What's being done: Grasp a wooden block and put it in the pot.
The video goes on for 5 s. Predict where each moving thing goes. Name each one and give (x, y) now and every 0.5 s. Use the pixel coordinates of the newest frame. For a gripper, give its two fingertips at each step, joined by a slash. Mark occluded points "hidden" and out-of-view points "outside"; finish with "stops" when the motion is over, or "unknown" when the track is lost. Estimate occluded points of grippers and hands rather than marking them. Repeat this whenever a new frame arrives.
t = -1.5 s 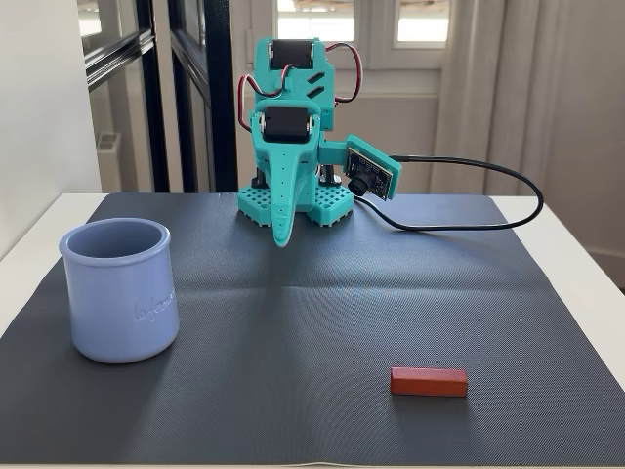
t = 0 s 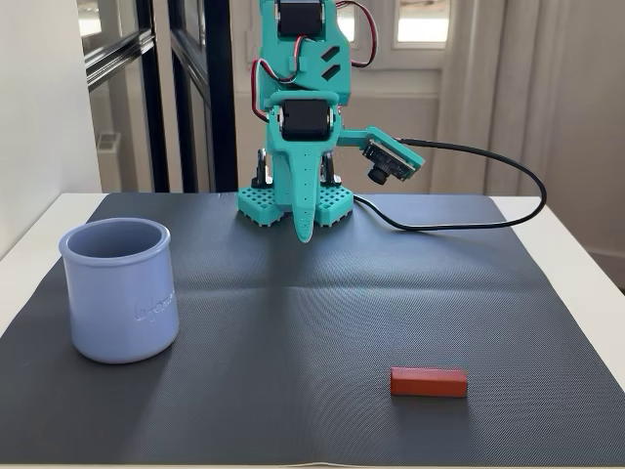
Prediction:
red wooden block: (429, 382) (429, 382) (429, 382) (429, 382) (429, 382) (429, 382) (428, 365) (361, 292) (234, 212) (168, 206) (127, 199)
gripper: (307, 242)/(307, 242) (392, 254)/(392, 254) (421, 304)/(421, 304) (436, 348)/(438, 360) (425, 367)/(421, 384) (426, 380)/(421, 399) (426, 378)/(425, 382) (377, 290)/(373, 291) (198, 198)/(188, 195) (143, 213)/(132, 211) (115, 207)/(104, 203)

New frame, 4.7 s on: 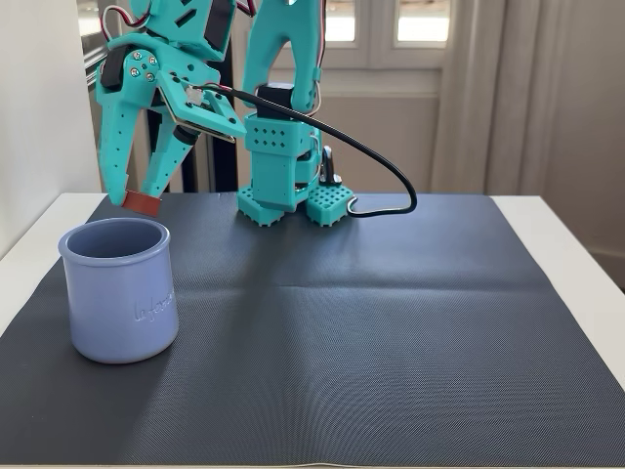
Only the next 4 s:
red wooden block: (142, 203) (118, 197) hidden hidden hidden hidden hidden hidden hidden
gripper: (136, 212)/(125, 209) (108, 205)/(96, 201) (114, 208)/(91, 200) (152, 167)/(151, 166) (281, 82)/(281, 82) (294, 132)/(294, 131) (277, 208)/(277, 207) (278, 234)/(278, 234) (276, 242)/(275, 241)

